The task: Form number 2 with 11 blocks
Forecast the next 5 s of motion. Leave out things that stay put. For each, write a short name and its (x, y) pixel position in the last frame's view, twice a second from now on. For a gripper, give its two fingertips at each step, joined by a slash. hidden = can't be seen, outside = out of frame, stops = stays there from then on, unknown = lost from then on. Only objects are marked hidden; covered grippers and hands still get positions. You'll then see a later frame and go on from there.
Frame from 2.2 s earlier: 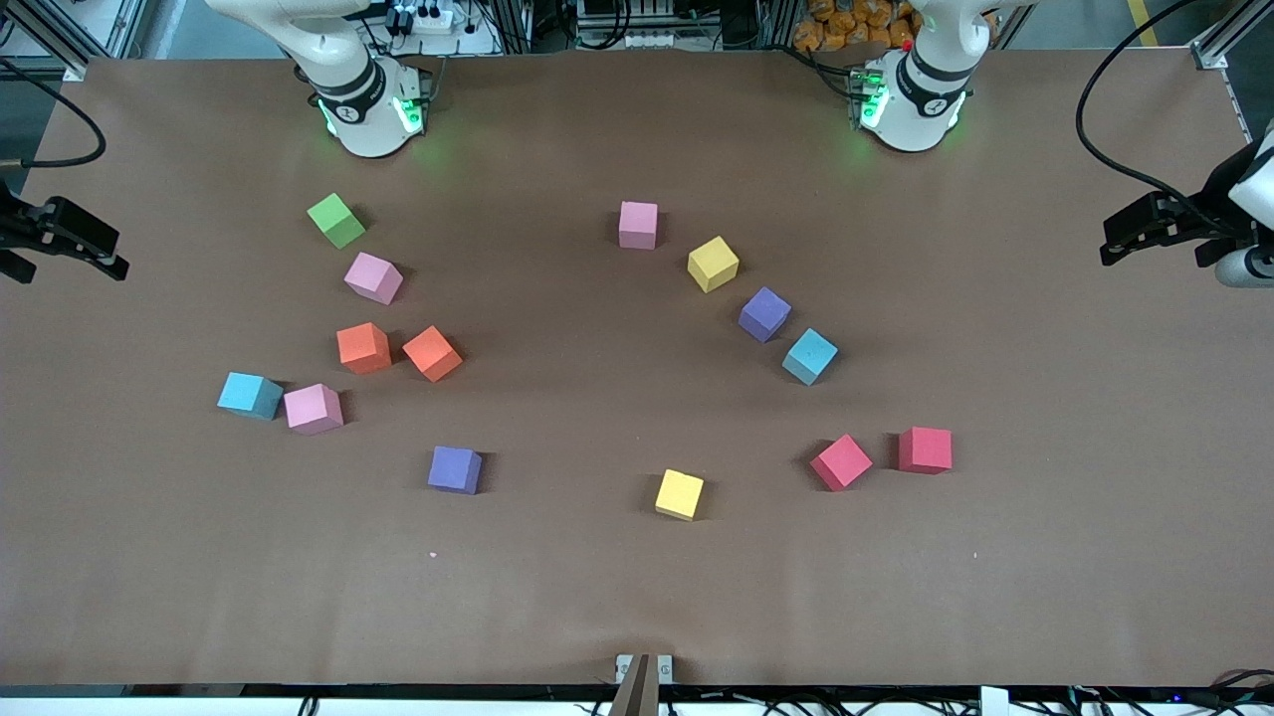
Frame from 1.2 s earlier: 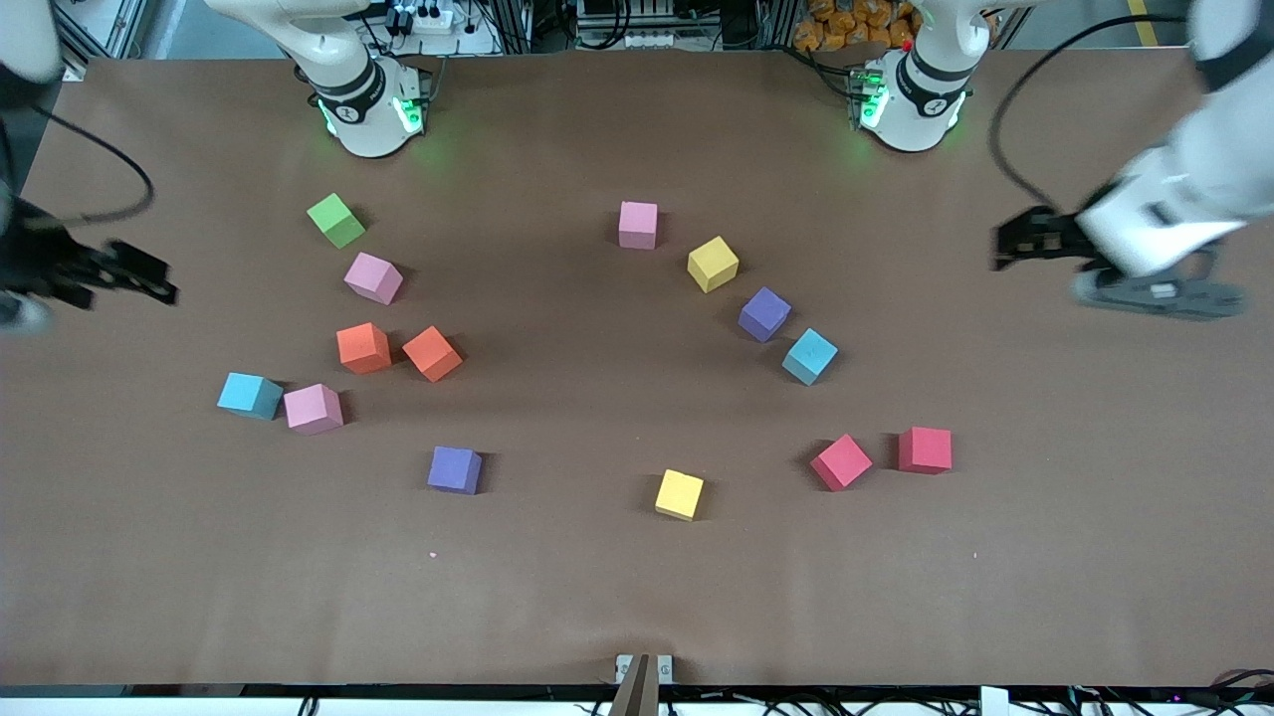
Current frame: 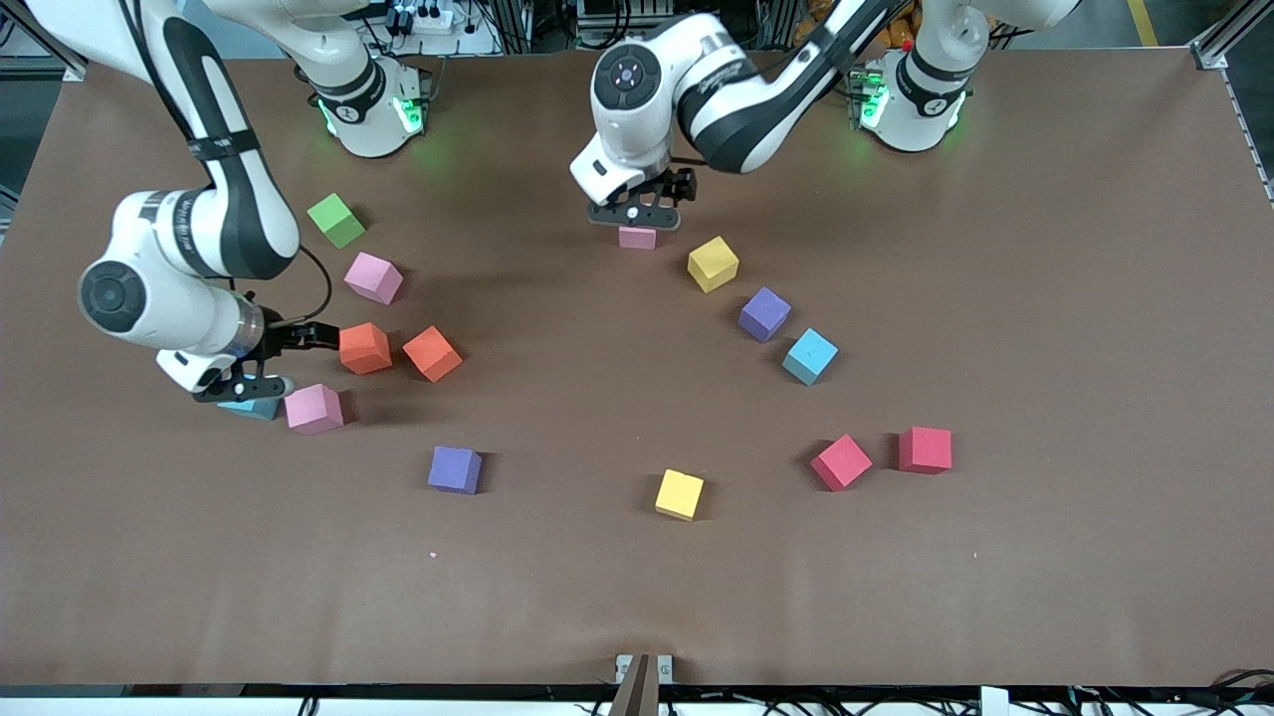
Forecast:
robot's left gripper: (617, 198)/(671, 202) (608, 206)/(658, 201) (609, 216)/(659, 208) (612, 223)/(662, 215) (649, 270)/(694, 243) (680, 289)/(717, 255) (688, 285)/(724, 251) stops
robot's right gripper: (282, 350)/(335, 344) (316, 349)/(368, 339) (331, 354)/(380, 341) (332, 354)/(380, 339) (336, 352)/(384, 338) (346, 350)/(376, 341) (345, 351)/(375, 343) (333, 357)/(363, 346) stops

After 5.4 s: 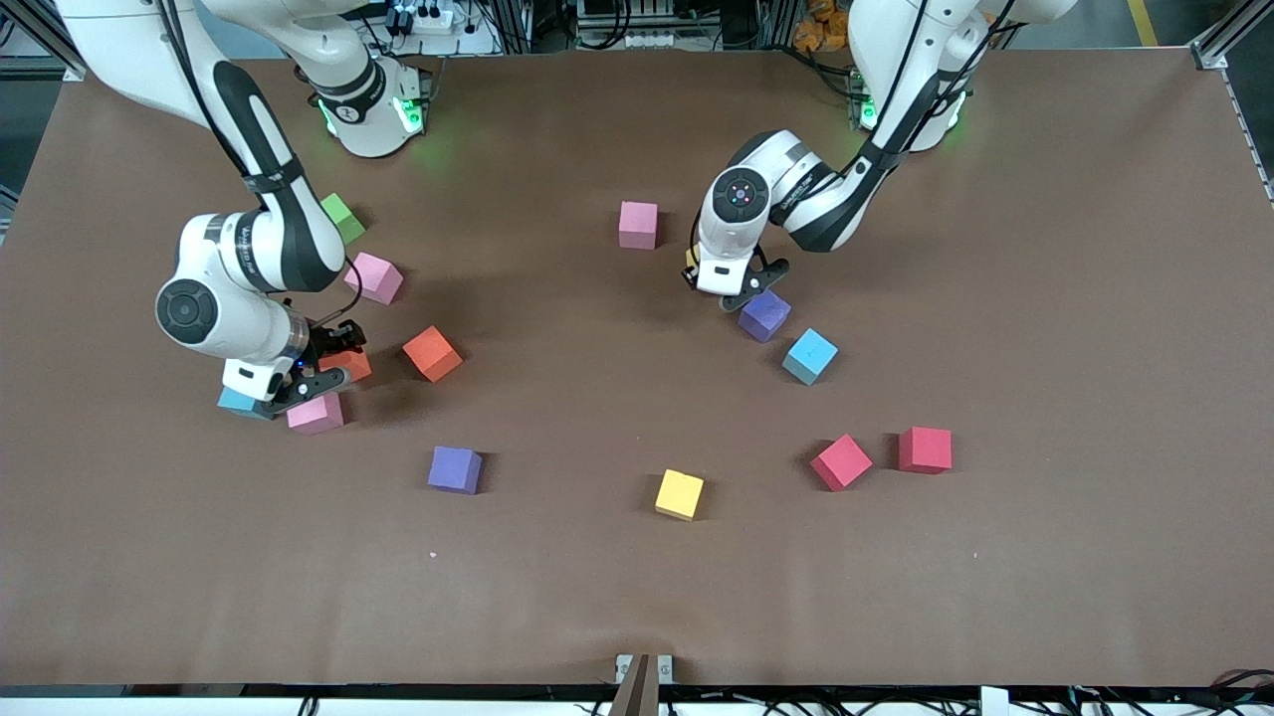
yellow cube: (713, 263) (716, 259) (720, 255) (710, 245) (691, 233) (683, 227) stops
robot's left gripper: (700, 282)/(729, 262) (701, 286)/(726, 267) (720, 278)/(736, 250) (714, 268)/(720, 239) (695, 252)/(695, 223) (689, 248)/(686, 219) stops

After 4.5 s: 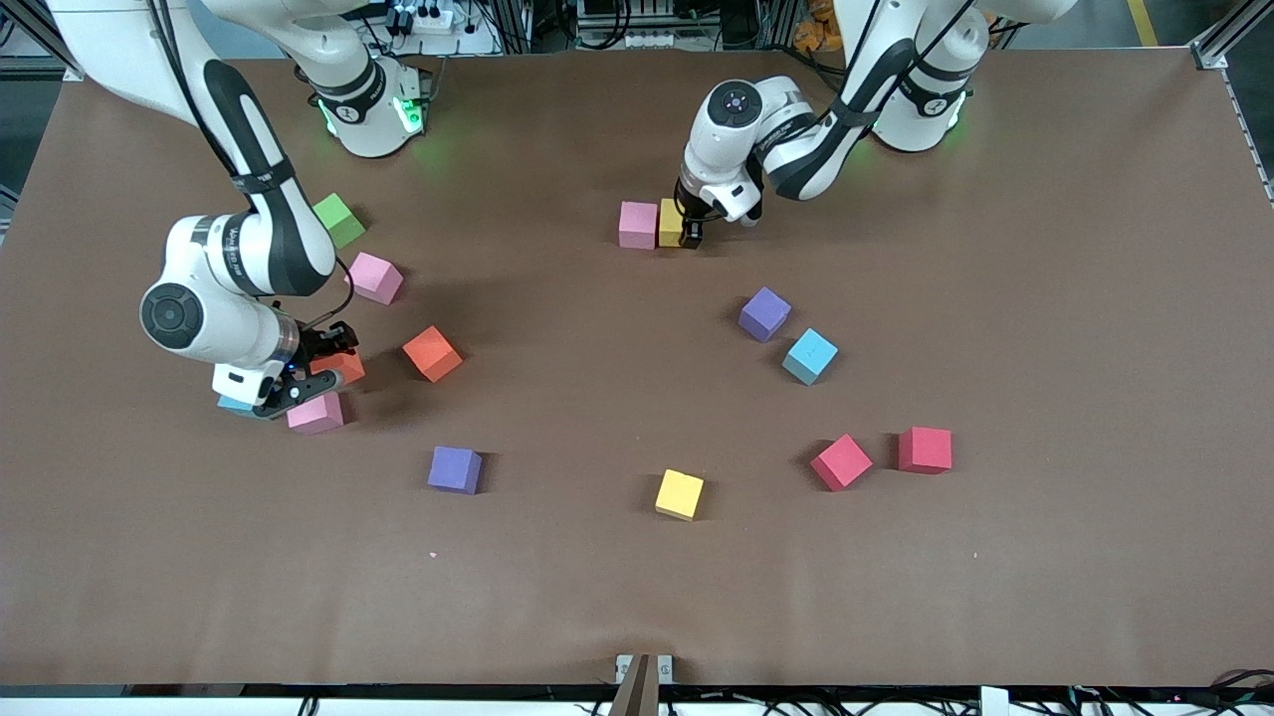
orange cube: (338, 364) (351, 367) (436, 348) hidden (492, 271) (502, 259) (512, 249) (521, 241) (541, 228) (566, 218) (583, 215)
robot's left gripper: (683, 244)/(684, 215) (682, 244)/(683, 216) (683, 251)/(682, 223) (680, 253)/(679, 225) (678, 251)/(679, 224) (677, 250)/(678, 224) (680, 250)/(681, 218) (677, 251)/(681, 209) (698, 277)/(709, 235) (739, 345)/(764, 299) (770, 422)/(816, 391)
robot's right gripper: (319, 364)/(349, 350) (328, 367)/(355, 348) (414, 360)/(432, 329) (479, 320)/(485, 286) (476, 290)/(480, 257) (492, 276)/(494, 243) (505, 267)/(505, 235) (508, 264)/(508, 232) (537, 238)/(540, 207) (560, 230)/(564, 200) (574, 231)/(578, 203)

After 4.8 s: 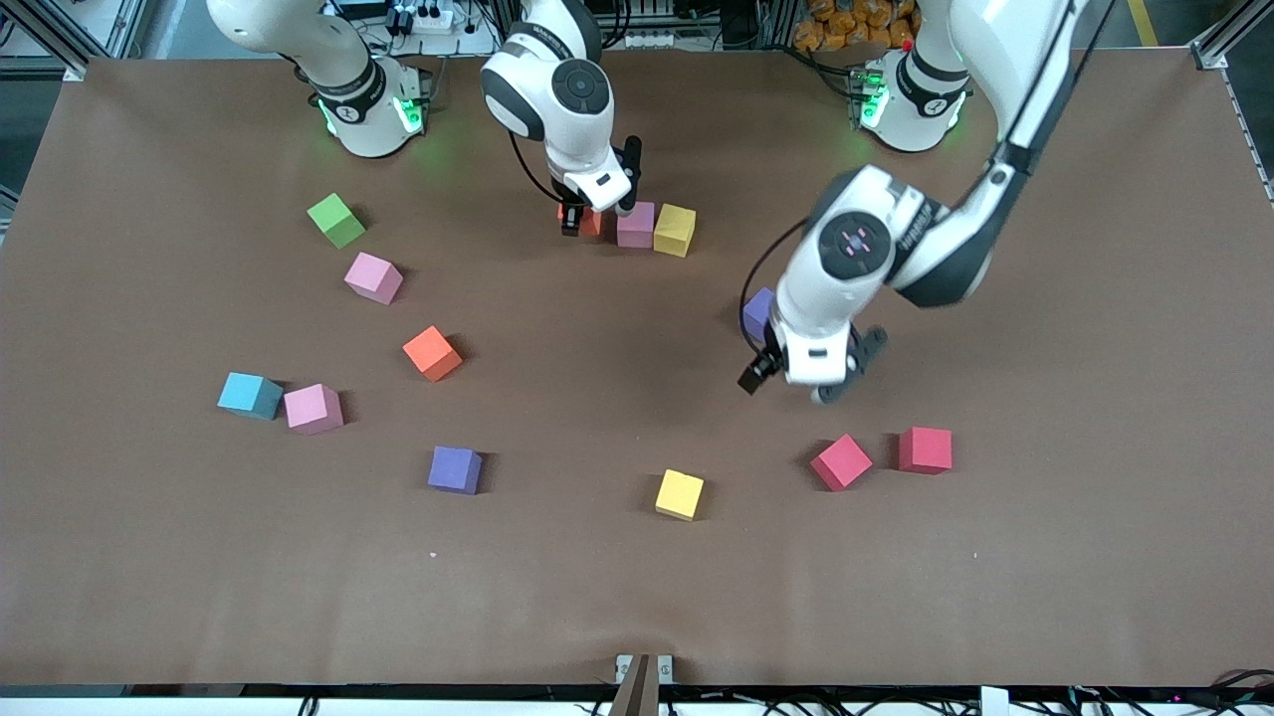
yellow cube: (679, 493) (679, 493) (679, 493) (679, 493) (679, 493) (679, 493) (679, 493) (679, 493) (679, 493) (680, 471) (681, 443)
robot's left gripper: (753, 386)/(790, 346) (769, 445)/(823, 426) (717, 455)/(777, 457) (694, 479)/(752, 487) (672, 493)/(729, 503) (662, 495)/(718, 506) (651, 496)/(707, 506) (652, 497)/(707, 504) (655, 499)/(709, 504) (665, 504)/(699, 508) (688, 488)/(722, 485)
robot's right gripper: (571, 229)/(574, 201) (578, 231)/(581, 203) (584, 232)/(587, 205) (588, 234)/(591, 207) (591, 237)/(593, 210) (591, 239)/(593, 212) (592, 243)/(595, 210) (596, 246)/(599, 203) (579, 237)/(586, 192) (483, 307)/(512, 262) (427, 332)/(476, 304)

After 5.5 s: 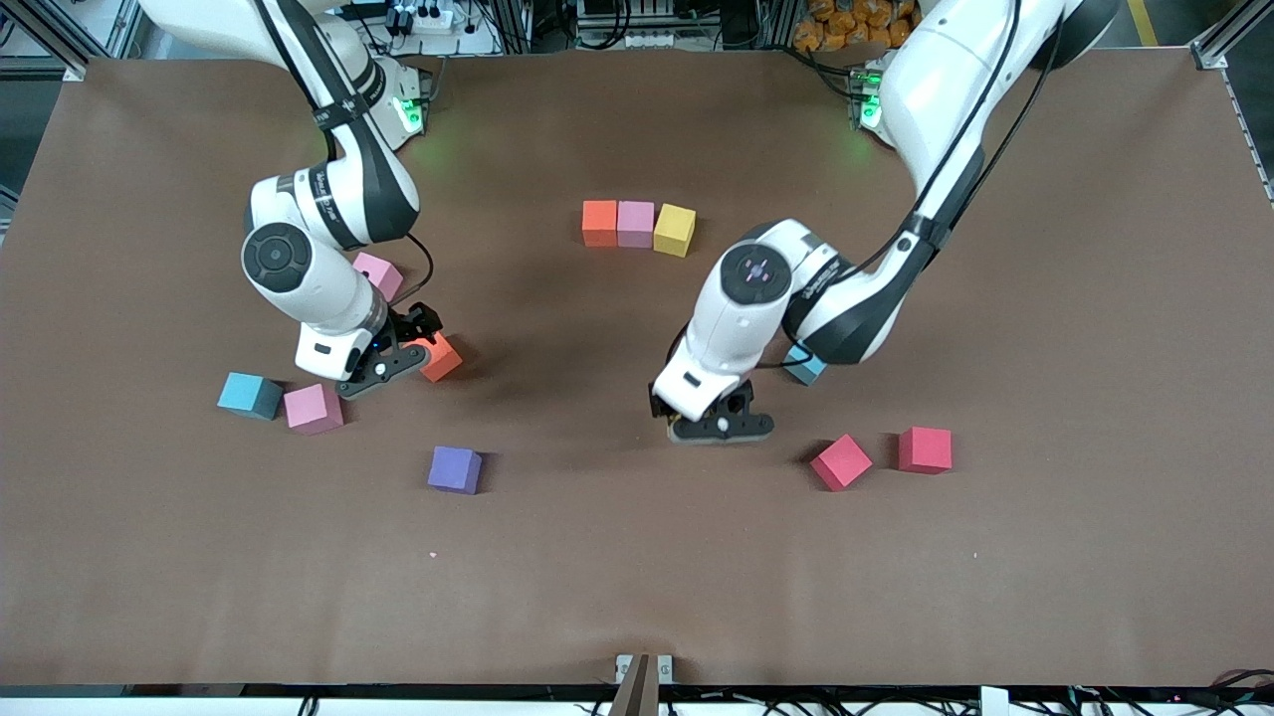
yellow cube: (683, 414) (671, 373) (644, 319) (660, 305) (664, 294) (668, 284) (671, 274) (669, 271) (667, 266) stops
orange cube: (432, 354) (432, 354) (432, 354) (436, 352) (437, 354) (437, 356) (439, 358) (459, 353) (464, 352) (474, 350) (488, 347)
robot's left gripper: (671, 423)/(704, 421) (655, 381)/(687, 379) (622, 324)/(651, 321) (643, 309)/(672, 308) (639, 291)/(668, 291) (647, 283)/(675, 283) (655, 278)/(683, 278) (654, 276)/(683, 276) (650, 268)/(678, 268) stops
robot's right gripper: (378, 365)/(430, 340) (397, 374)/(443, 345) (412, 370)/(456, 341) (416, 373)/(459, 344) (408, 369)/(451, 342) (419, 366)/(447, 349) (426, 360)/(454, 345) (450, 351)/(479, 338) (451, 351)/(481, 338) (460, 347)/(491, 336) (479, 340)/(511, 332)

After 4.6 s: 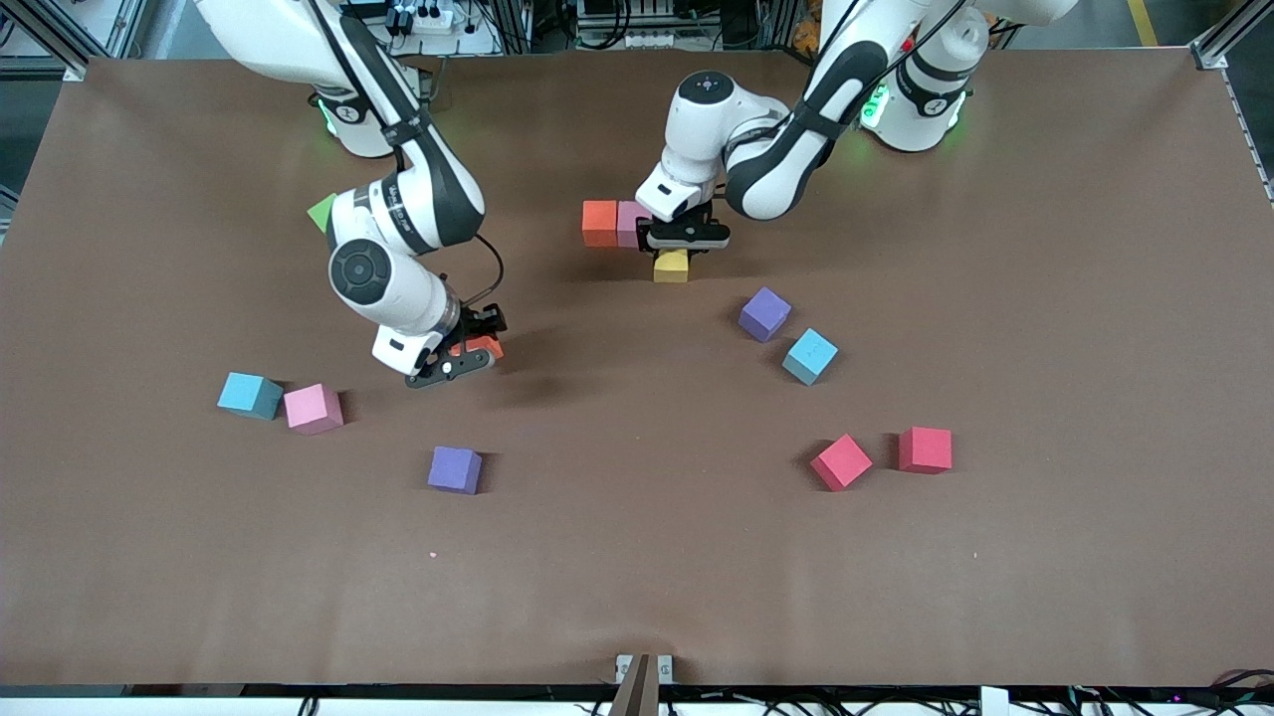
orange cube: (476, 350) (490, 347) (497, 346) (525, 339) (565, 328) (611, 317) (646, 300) (664, 298) (675, 297) stops
robot's left gripper: (655, 264)/(683, 264) (654, 262)/(687, 262) (651, 265)/(699, 264) (665, 287)/(715, 284) (704, 329)/(756, 324) (744, 348)/(794, 331) (757, 344)/(807, 323) (750, 337)/(794, 309) (746, 330)/(784, 297) (748, 324)/(783, 289) (742, 325)/(776, 290)
robot's right gripper: (462, 346)/(493, 336) (479, 340)/(511, 332) (483, 339)/(514, 332) (514, 329)/(547, 325) (550, 317)/(583, 314) (594, 308)/(626, 307) (636, 296)/(667, 295) (648, 298)/(679, 298) stops

